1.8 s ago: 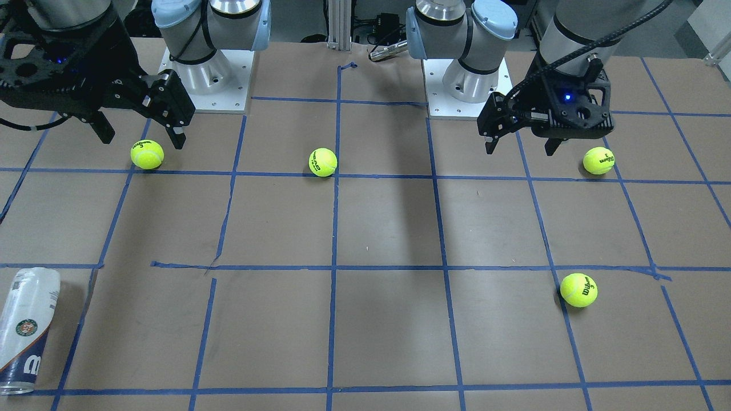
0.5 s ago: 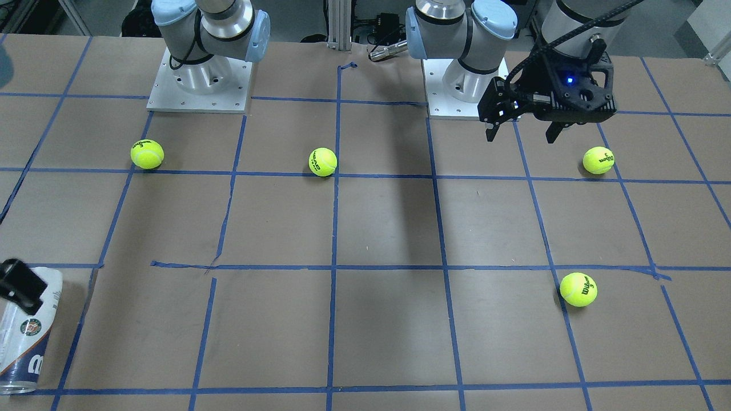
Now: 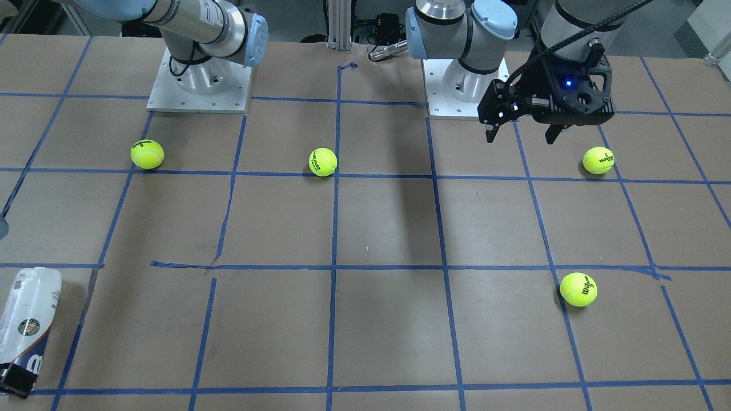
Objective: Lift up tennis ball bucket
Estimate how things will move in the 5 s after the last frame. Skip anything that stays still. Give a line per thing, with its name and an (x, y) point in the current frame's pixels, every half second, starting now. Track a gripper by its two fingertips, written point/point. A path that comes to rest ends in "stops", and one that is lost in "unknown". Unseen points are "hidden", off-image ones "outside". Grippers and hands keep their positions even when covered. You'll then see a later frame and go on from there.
clear tennis ball can with white and blue label: (26, 330) (27, 329) (27, 329) (26, 327) (37, 325) (95, 318) (216, 306) (325, 295) (342, 294) (358, 292) (360, 291)
robot's left gripper: (548, 139)/(493, 139) (548, 139)/(493, 139) (547, 140)/(492, 140) (547, 140)/(492, 140) (552, 140)/(497, 140) (568, 140)/(512, 140) (587, 136)/(530, 137) (607, 131)/(550, 134) (613, 131)/(555, 134) (614, 131)/(556, 134) (610, 135)/(553, 138)
robot's right gripper: (25, 394)/outside (38, 395)/outside (45, 387)/outside (50, 377)/(2, 385) (46, 376)/outside (137, 360)/(87, 381) (268, 322)/(237, 360) (386, 281)/(381, 318) (403, 270)/(405, 305) (404, 260)/(402, 303) (360, 233)/(344, 282)

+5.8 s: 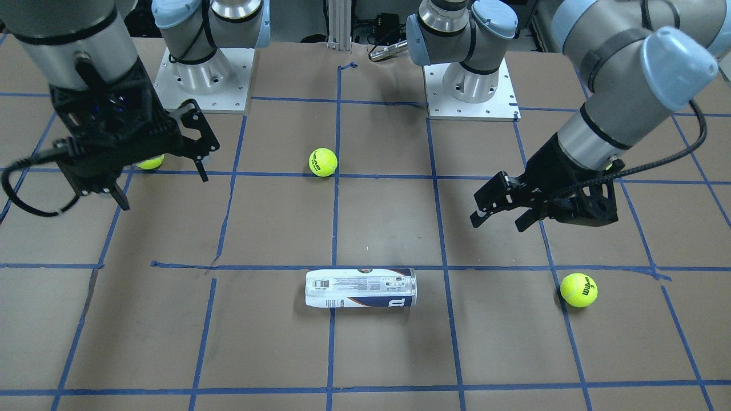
clear tennis ball can with white and blue label: (361, 288) (361, 288) (361, 288) (361, 288) (361, 288) (363, 290) (397, 305) (408, 313) (415, 315) (422, 317) (425, 317)
robot's left gripper: (518, 225)/(477, 222) (476, 264)/(441, 259) (448, 282)/(416, 278) (431, 284)/(401, 280) (412, 279)/(383, 275) (401, 278)/(383, 276) (406, 298)/(403, 299) (438, 316)/(436, 317) (435, 310)/(433, 309) (421, 308)/(419, 307) (412, 301)/(410, 300)
robot's right gripper: (202, 178)/(132, 204) (182, 160)/(110, 169) (187, 161)/(118, 165) (189, 162)/(120, 166) (190, 164)/(122, 169) (193, 165)/(125, 171) (196, 167)/(130, 172) (196, 167)/(131, 173) (197, 168)/(132, 173) (200, 169)/(137, 174) (201, 172)/(138, 178)

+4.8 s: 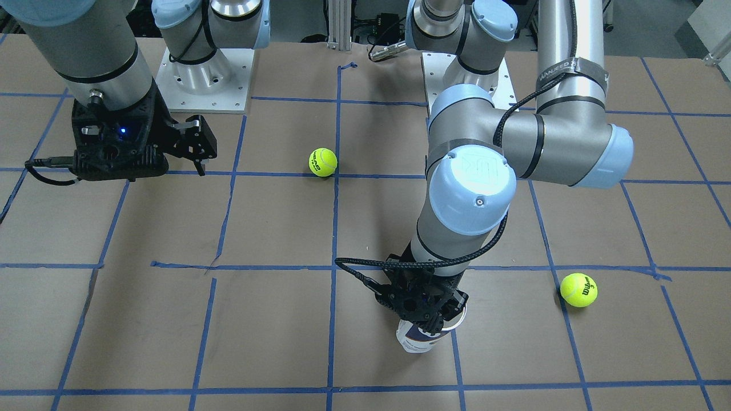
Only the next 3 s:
robot's left gripper: (417, 304)/(415, 303) (408, 299)/(405, 297) (420, 300)/(393, 285) (451, 270)/(393, 245) (550, 226)/(483, 212) (584, 181)/(521, 182) (574, 180)/(516, 180)

